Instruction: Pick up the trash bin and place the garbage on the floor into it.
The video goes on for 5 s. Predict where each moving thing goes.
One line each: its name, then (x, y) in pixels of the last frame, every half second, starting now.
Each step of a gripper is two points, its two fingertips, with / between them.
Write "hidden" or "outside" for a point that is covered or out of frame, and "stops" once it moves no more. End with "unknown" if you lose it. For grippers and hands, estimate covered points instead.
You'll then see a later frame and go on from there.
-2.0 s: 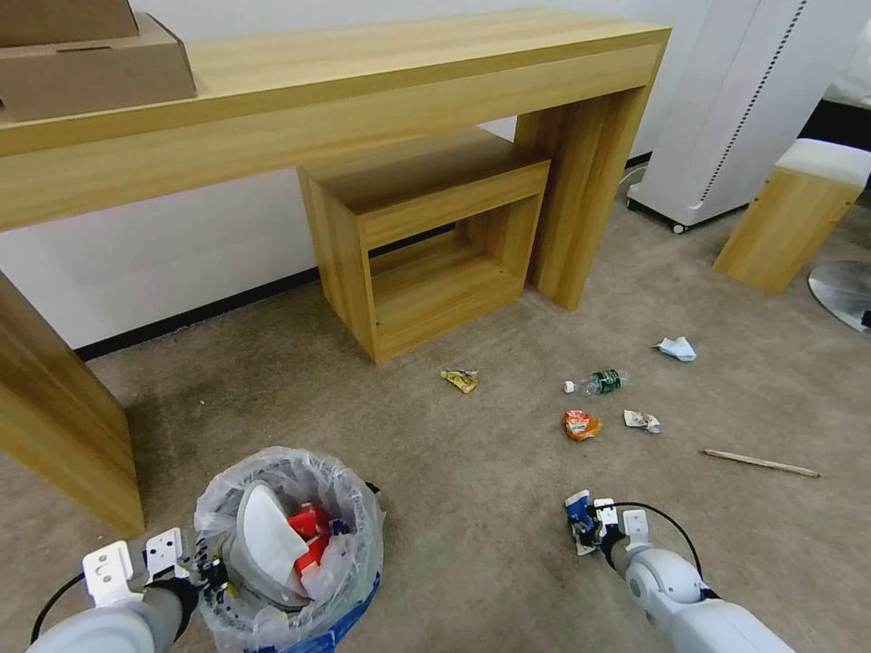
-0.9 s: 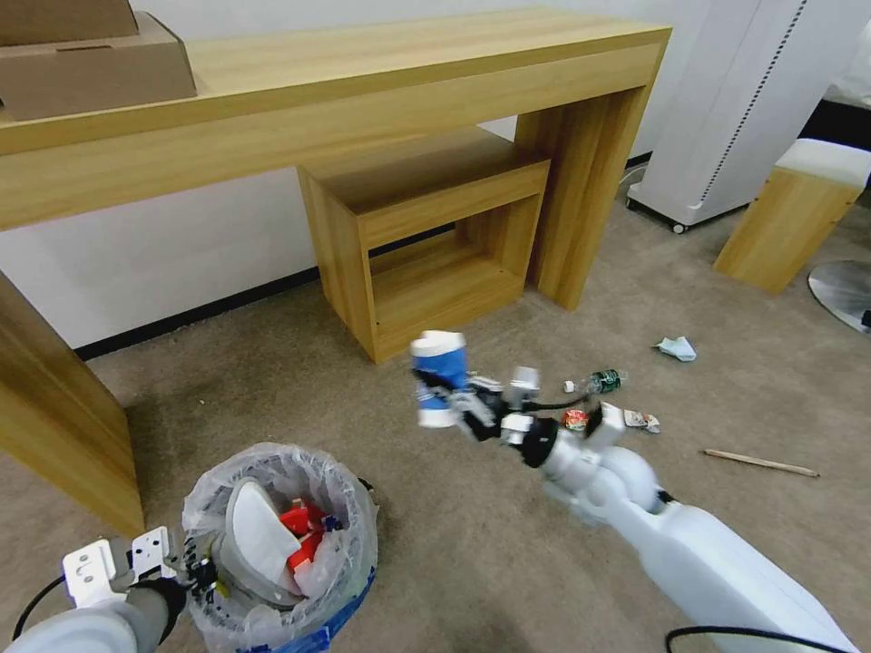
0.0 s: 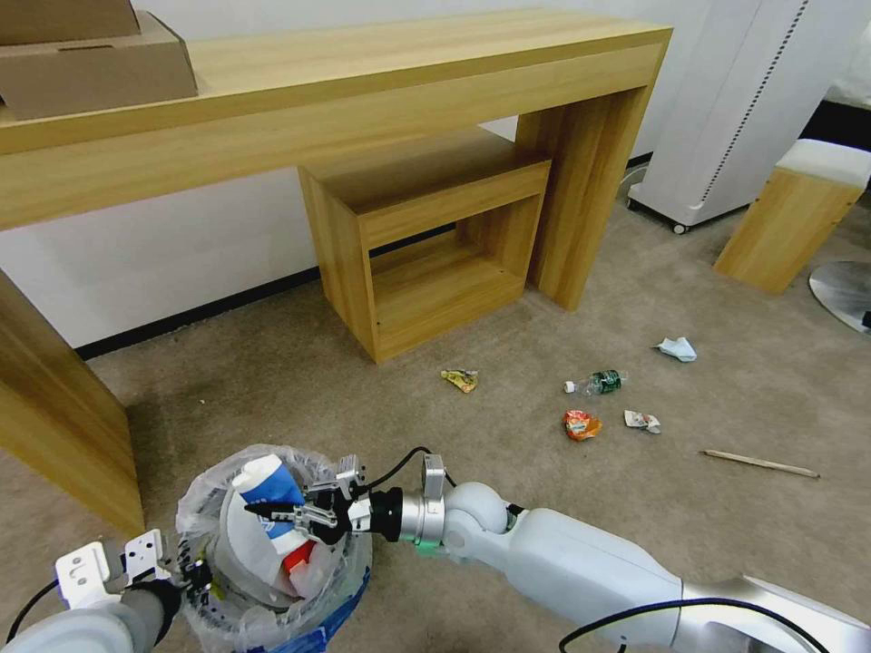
blue trash bin with plastic liner: (276, 552) (275, 554) (274, 554) (280, 548) (286, 542) (293, 540) stops
blue and white paper cup: (276, 505) (275, 513) (298, 563) (303, 559) (309, 554) (315, 552) stops
robot's left gripper: (209, 568)/(209, 568) (208, 570)/(208, 570) (207, 570)/(207, 570) (210, 560)/(210, 559) (219, 549)/(219, 549) (224, 547)/(225, 547) stops
robot's right gripper: (253, 507)/(252, 511) (265, 486)/(251, 517) (282, 436)/(256, 485) (462, 307)/(421, 329) (656, 336)/(598, 344) (740, 413)/(674, 412) (766, 441)/(696, 435) (763, 452)/(693, 444) (743, 451)/(677, 445) (727, 445)/(662, 439) (717, 446)/(654, 440)

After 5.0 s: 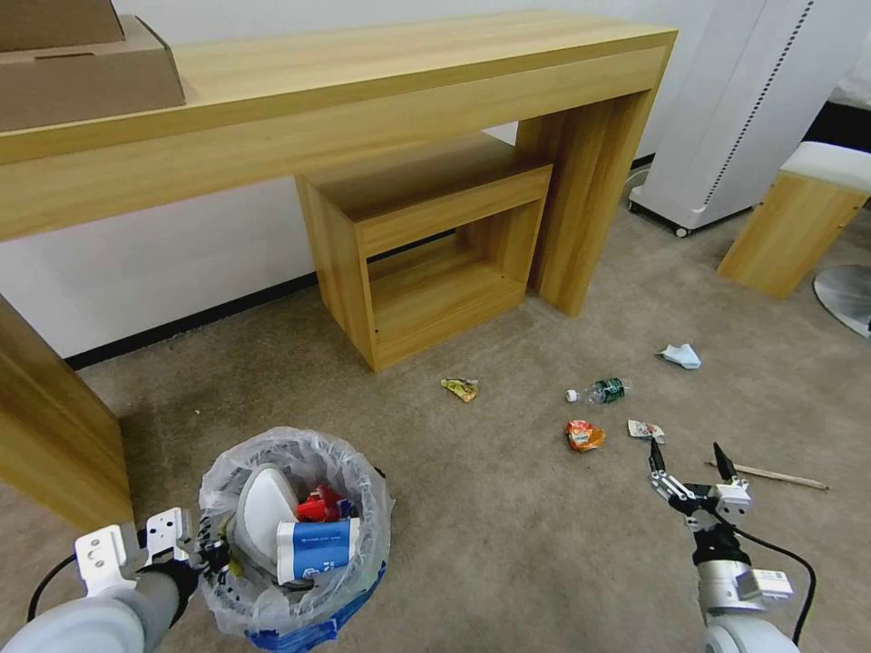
blue trash bin with plastic liner: (295, 537) (297, 537) (295, 537) (293, 537) (293, 538) (294, 540) (295, 541) (291, 538) (286, 538) (269, 540) (251, 542)
blue and white paper cup: (317, 550) (317, 548) (316, 548) (315, 548) (315, 549) (316, 551) (317, 552) (314, 551) (308, 550) (292, 551) (275, 552)
orange snack wrapper: (585, 435) (589, 449) (588, 457) (587, 465) (566, 468) (533, 468) (506, 468) (507, 473) (511, 492) (513, 504) (515, 515)
yellow snack wrapper: (461, 389) (463, 400) (459, 406) (456, 412) (437, 415) (406, 415) (382, 415) (382, 420) (382, 434) (381, 444) (380, 453)
robot's left gripper: (228, 542)/(229, 542) (229, 542)/(229, 541) (230, 538)/(230, 537) (228, 540)/(228, 540) (226, 544)/(226, 544) (229, 546)/(229, 545) (229, 546)/(229, 546) (222, 544)/(222, 544) (222, 543)/(223, 543) (218, 543)/(218, 543) (181, 549)/(181, 549)
robot's right gripper: (717, 446)/(654, 440) (714, 440)/(652, 435) (709, 437)/(648, 432) (691, 436)/(632, 432) (684, 434)/(627, 431) (689, 431)/(630, 427) (684, 435)/(625, 432) (679, 436)/(620, 434) (681, 436)/(622, 434) (680, 434)/(622, 433) (697, 418)/(636, 416)

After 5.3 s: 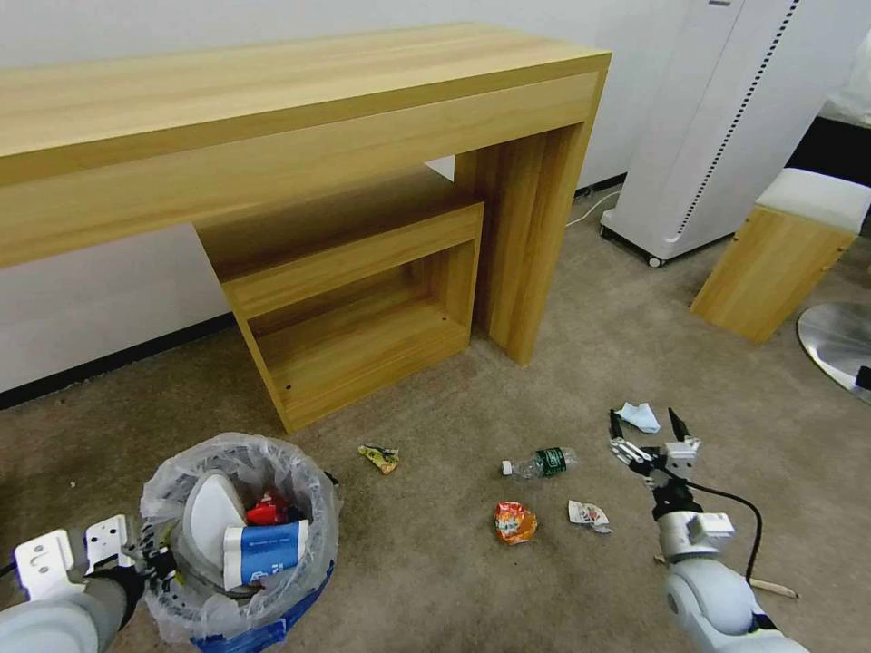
orange snack wrapper: (516, 522) (516, 522) (516, 522) (516, 522) (516, 522) (516, 522) (516, 522) (517, 521) (518, 514) (471, 397) (359, 390)
robot's right gripper: (683, 413)/(624, 413) (610, 382)/(556, 388) (563, 399)/(517, 413) (570, 489)/(522, 485) (550, 515)/(504, 513) (534, 516)/(489, 514) (536, 521)/(491, 519) (534, 521)/(495, 520) (529, 520)/(501, 519) (478, 374)/(453, 386) (342, 372)/(324, 398)

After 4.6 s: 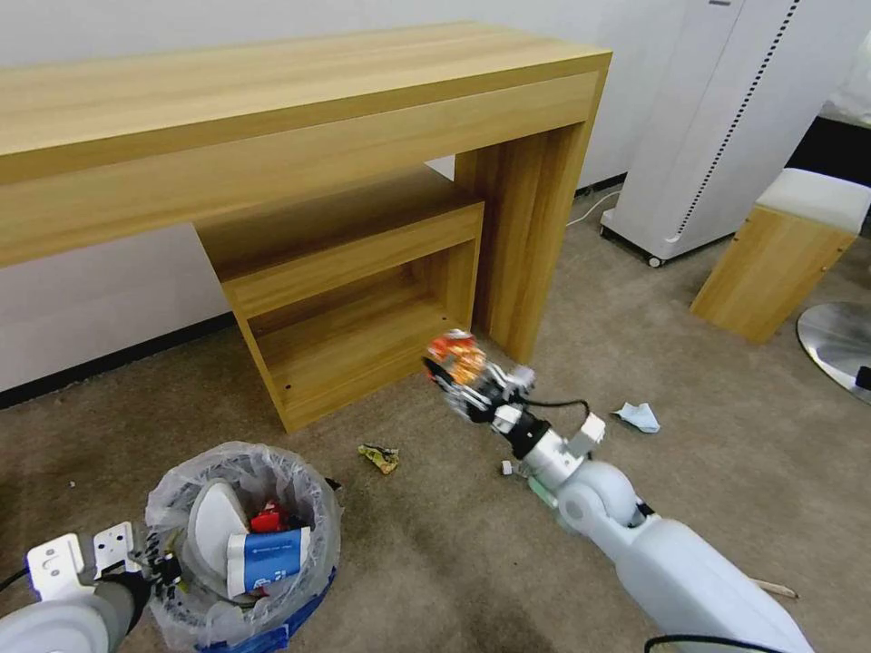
blue trash bin with plastic liner: (244, 550) (245, 550) (245, 550) (244, 550) (242, 550) (242, 540) (233, 535) (230, 539) stops
blue and white paper cup: (268, 560) (269, 560) (270, 562) (271, 562) (272, 559) (271, 550) (261, 541) (260, 545) stops
orange snack wrapper: (455, 359) (335, 397) (287, 458) (265, 522) (274, 563) (272, 554) (264, 544) (262, 548) stops
robot's left gripper: (174, 561)/(175, 560) (173, 562)/(174, 562) (176, 564)/(176, 564) (174, 566)/(175, 566) (173, 565)/(173, 565) (173, 553)/(173, 553) (165, 544)/(165, 544) (162, 551)/(163, 551) (164, 558)/(165, 558) (168, 560)/(168, 560) (168, 553)/(168, 553)
robot's right gripper: (447, 345)/(424, 361) (326, 384)/(307, 410) (266, 471)/(238, 507) (270, 460)/(230, 510) (336, 359)/(293, 387) (516, 362)/(472, 380) (484, 399)/(456, 435) (420, 407)/(395, 443) (414, 410)/(383, 438) (412, 426)/(381, 453) (413, 428)/(382, 454)

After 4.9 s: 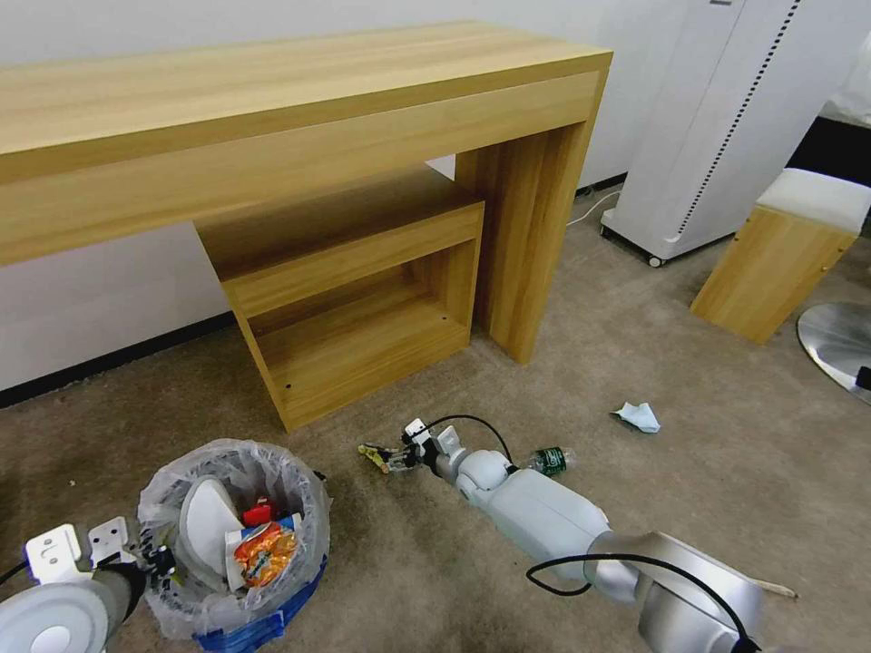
blue trash bin with plastic liner: (235, 544) (237, 535) (241, 525) (250, 519) (257, 520) stops
blue and white paper cup: (263, 551) (265, 541) (269, 531) (277, 524) (283, 525) stops
orange snack wrapper: (265, 554) (266, 544) (270, 533) (278, 526) (284, 527) stops
yellow snack wrapper: (380, 458) (380, 458) (380, 458) (380, 458) (379, 458) (378, 458) (379, 443) (365, 382) (326, 329) (315, 387) (303, 445)
robot's left gripper: (168, 556)/(168, 556) (173, 552)/(174, 552) (180, 533)/(180, 533) (191, 529)/(191, 529) (199, 530)/(199, 530) (197, 530)/(197, 530) (200, 528)/(200, 528) (190, 529)/(190, 529) stops
robot's right gripper: (410, 425)/(378, 452) (408, 432)/(377, 459) (401, 434)/(370, 461) (407, 440)/(375, 466) (402, 445)/(380, 463) (390, 449)/(386, 453) (387, 452)/(387, 452) (375, 372)/(375, 372) (326, 331)/(326, 331) (272, 444)/(271, 444) (276, 441)/(263, 465)

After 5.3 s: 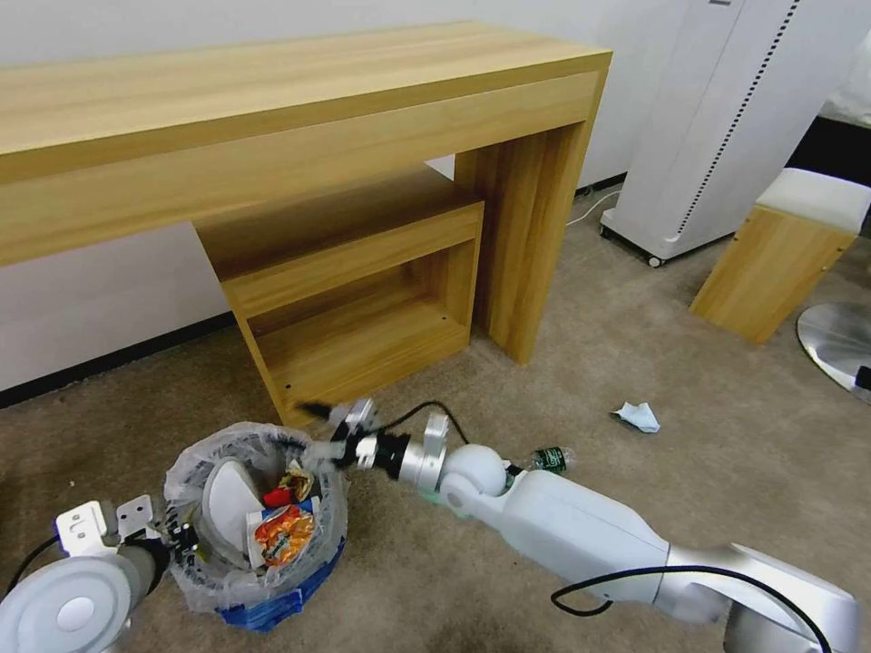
blue trash bin with plastic liner: (257, 525) (272, 519) (289, 514) (304, 509) (305, 508) (302, 512) (304, 517) (304, 519) (298, 519) (289, 518) (282, 517)
blue and white paper cup: (283, 531) (298, 526) (312, 525) (324, 521) (325, 520) (323, 523) (326, 528) (327, 529) (321, 529) (312, 527) (305, 527)
orange snack wrapper: (284, 535) (298, 532) (312, 532) (324, 529) (325, 529) (323, 532) (326, 537) (327, 539) (322, 538) (313, 537) (306, 536)
yellow snack wrapper: (297, 480) (313, 478) (329, 479) (343, 479) (343, 480) (339, 483) (341, 486) (342, 487) (336, 486) (327, 485) (320, 484)
robot's left gripper: (194, 533)/(194, 533) (209, 526)/(209, 526) (225, 516)/(225, 516) (245, 504)/(245, 504) (242, 506)/(242, 506) (240, 509)/(240, 509) (241, 512)/(241, 512) (241, 519)/(241, 519) (241, 520)/(241, 520) (227, 519)/(227, 519) (217, 517)/(217, 517)
robot's right gripper: (302, 399)/(276, 434) (529, 313)/(482, 332) (714, 369)/(652, 370) (795, 435)/(722, 426) (760, 423)/(692, 415) (726, 417)/(662, 410) (727, 417)/(663, 411) (717, 415)/(655, 409) (700, 412)/(640, 407) (694, 411)/(633, 407) (687, 407)/(628, 404)

